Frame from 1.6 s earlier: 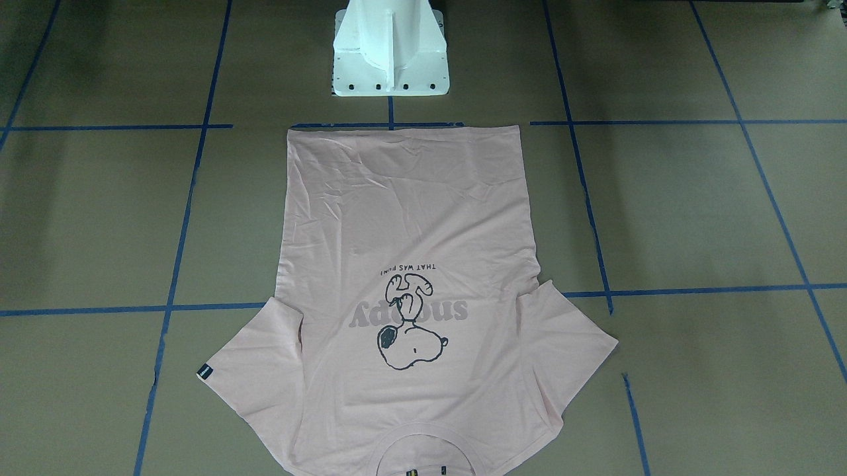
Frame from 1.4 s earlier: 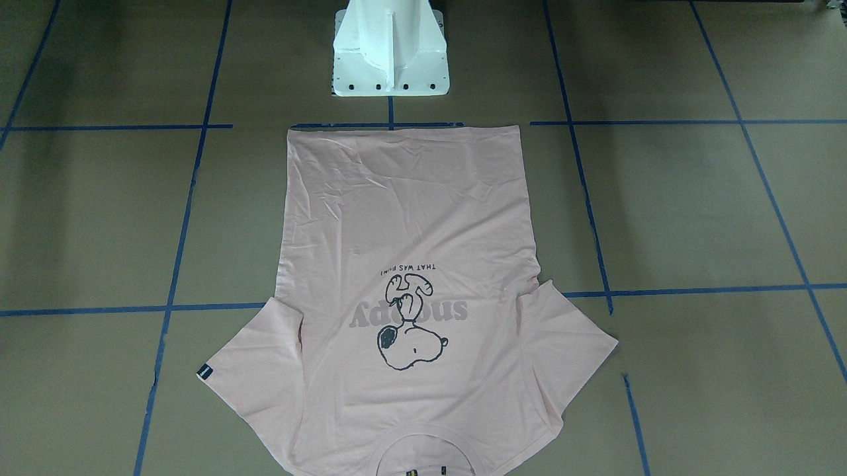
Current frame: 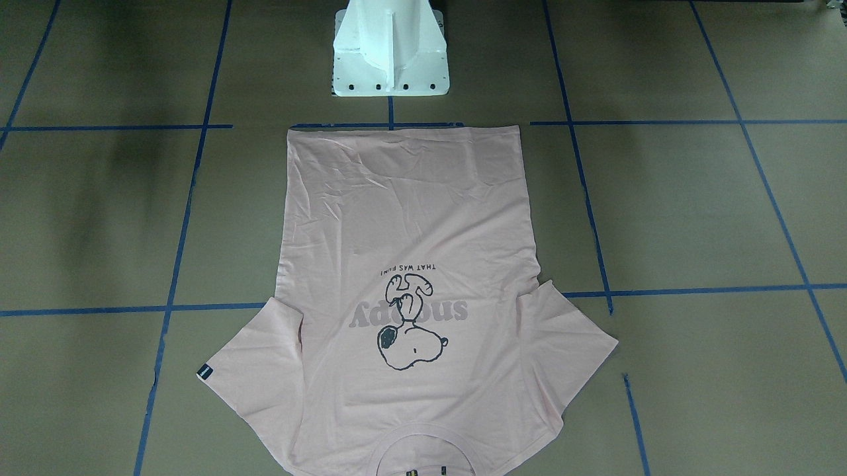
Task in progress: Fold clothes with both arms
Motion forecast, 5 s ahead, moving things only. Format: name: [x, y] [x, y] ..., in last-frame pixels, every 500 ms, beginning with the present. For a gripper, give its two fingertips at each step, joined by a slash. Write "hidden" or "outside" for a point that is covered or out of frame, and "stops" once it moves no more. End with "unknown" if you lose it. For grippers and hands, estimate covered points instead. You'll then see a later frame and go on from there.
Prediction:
robot's left gripper: outside outside/[833, 237] outside/[828, 238] stops
robot's right gripper: outside [94, 338]/[32, 344] [186, 366]/[151, 365] [215, 368]/[181, 368] [218, 373]/[188, 373] [217, 375]/[189, 375] [217, 375]/[191, 375] [217, 374]/[197, 374] [226, 376]/[225, 376] [288, 364]/[287, 364] [322, 362]/[321, 361]

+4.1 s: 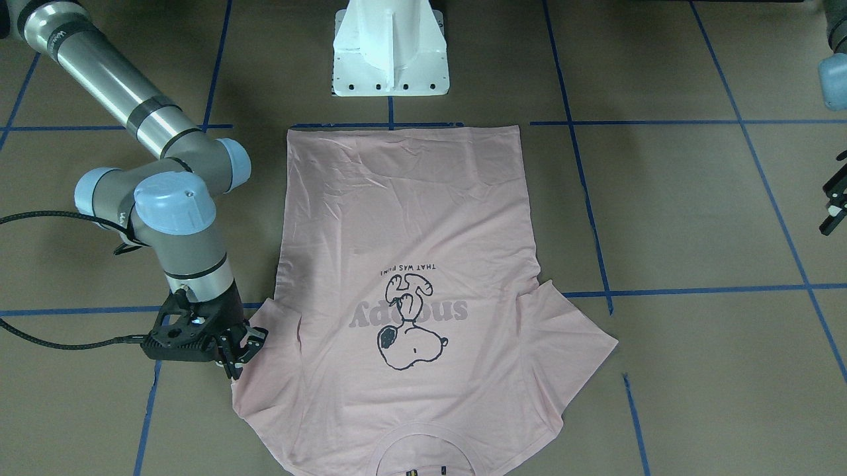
robot's left gripper: outside/[823, 238] outside/[824, 239] outside/[824, 240] outside/[801, 246] [788, 300]/[730, 277] [703, 326]/[660, 315] [649, 348]/[615, 343] [632, 356]/[600, 352] [629, 354]/[601, 350] [625, 353]/[602, 350] [609, 350]/[608, 350]
robot's right gripper: [233, 375]/[232, 375] [298, 364]/[297, 363] [323, 362]/[322, 361] [340, 372]/[304, 367] [275, 374]/[209, 375] [98, 338]/[22, 357] [4, 315]/outside stops

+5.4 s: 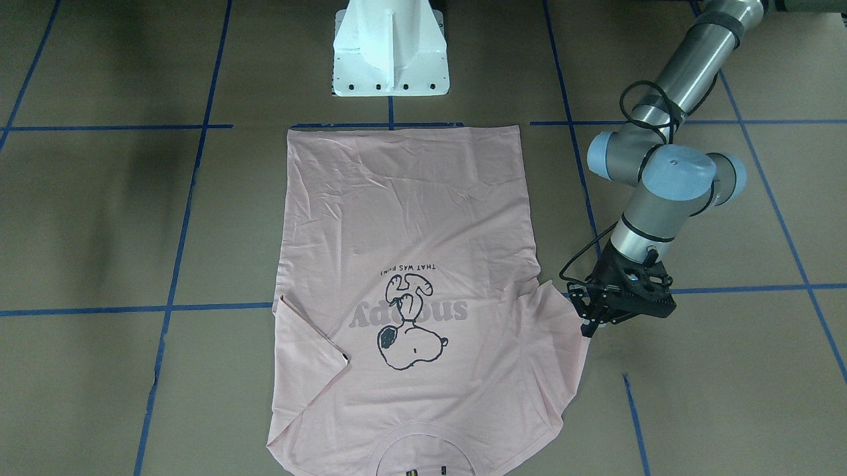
robot's left gripper: [590, 338]/[590, 338] [546, 339]/[545, 339] [503, 361]/[503, 361] [518, 350]/[489, 347] [538, 296]/[486, 283] [517, 205]/[472, 192] [520, 154]/[490, 149] [526, 140]/[499, 137] [523, 136]/[500, 135] stops
robot's right gripper: outside outside outside [17, 312]/outside [154, 263]/[93, 273] [236, 170]/[186, 176] [268, 122]/[222, 126] stops

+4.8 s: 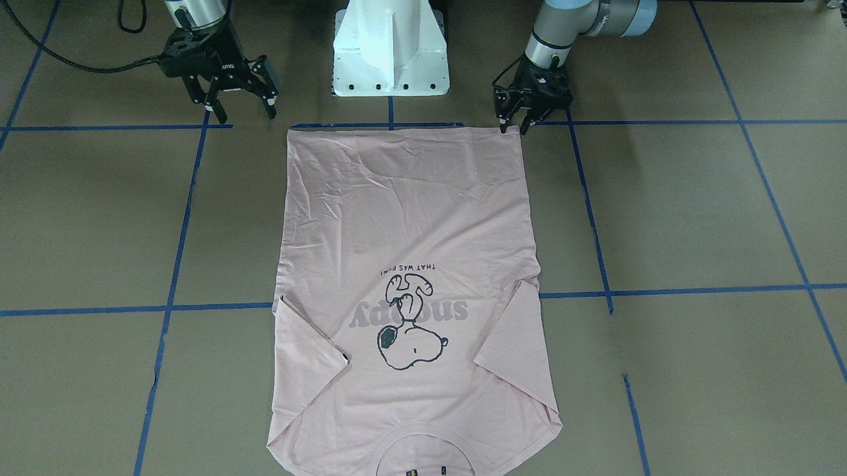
robot's left gripper: [520, 135]/[501, 134] [518, 135]/[502, 134] [516, 134]/[503, 133] [512, 134]/[506, 134] [502, 131]/[502, 131] [494, 129]/[493, 129] stops
robot's right gripper: [273, 117]/[228, 122] [273, 117]/[228, 122] [272, 118]/[227, 122] [273, 117]/[228, 122] [290, 118]/[251, 121] [310, 129]/[279, 129] [318, 139]/[291, 138] [311, 144]/[284, 143] [304, 144]/[278, 142] [306, 139]/[282, 137] [300, 138]/[289, 138]

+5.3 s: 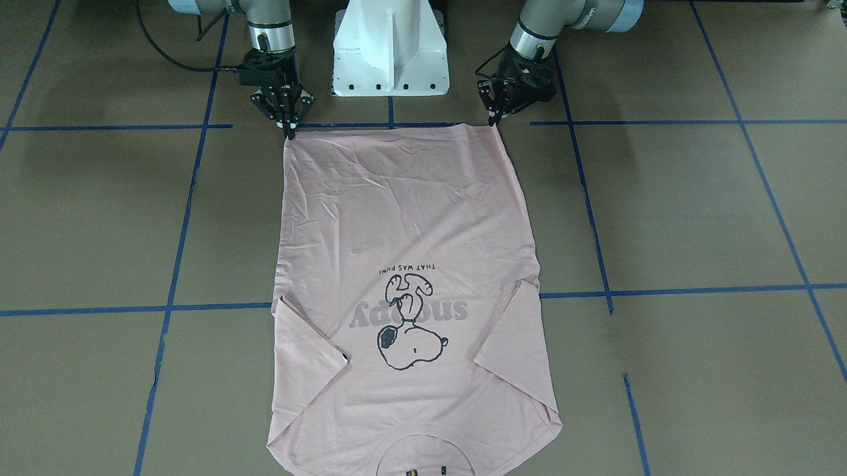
pink Snoopy T-shirt: [408, 311] [397, 295] [394, 237] [394, 200] [399, 223] [404, 246] [407, 259] stops
robot's left gripper: [491, 128]/[490, 128] [483, 109]/[482, 109] [488, 7]/[487, 6] [480, 42]/[479, 41] [502, 136]/[500, 135] [532, 211]/[531, 211] [549, 287]/[547, 287] [554, 298]/[553, 298] [557, 296]/[544, 295] [584, 249]/[535, 240] [532, 193]/[501, 189]
robot's right gripper: [292, 138]/[291, 138] [275, 113]/[274, 113] [252, 44]/[252, 44] [264, 50]/[263, 50] [274, 144]/[273, 144] [276, 239]/[275, 239] [278, 304]/[277, 304] [268, 321]/[266, 321] [278, 325]/[255, 322] [293, 318]/[239, 316] [283, 307]/[228, 308]

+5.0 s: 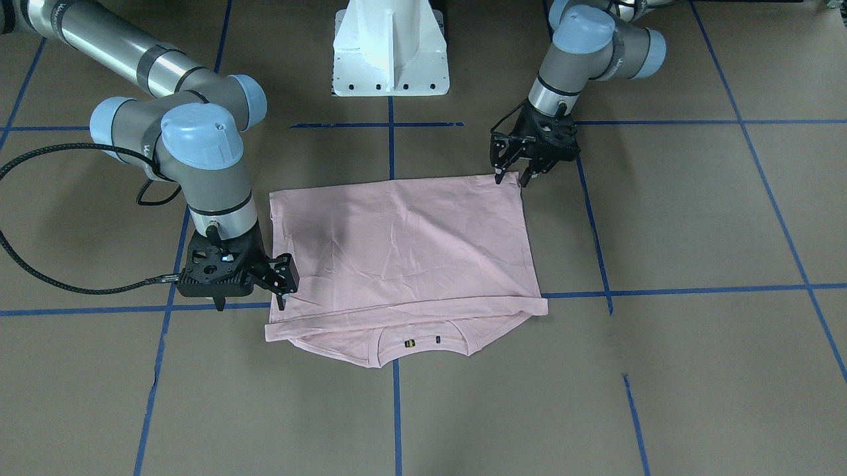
pink Snoopy T-shirt: [404, 263] [404, 263] [404, 263] [404, 263] [426, 269] [455, 278] [480, 294] [502, 315] [523, 336] [532, 345] [532, 345]
robot's left gripper: [528, 192]/[500, 188] [512, 181]/[491, 179] [514, 180]/[497, 179] [515, 181]/[500, 180] [512, 182]/[511, 182] [586, 232]/[586, 232] [656, 357]/[655, 357] [689, 427]/[688, 427] [718, 402]/[672, 388] [725, 395]/[667, 376] [725, 394]/[667, 376]
robot's right gripper: [283, 307]/[227, 307] [282, 306]/[226, 306] [281, 306]/[226, 306] [281, 306]/[226, 306] [281, 306]/[226, 306] [282, 305]/[227, 305] [284, 304]/[229, 305] [288, 304]/[233, 304] [344, 294]/[293, 290] [418, 296]/[379, 288] [439, 295]/[404, 286]

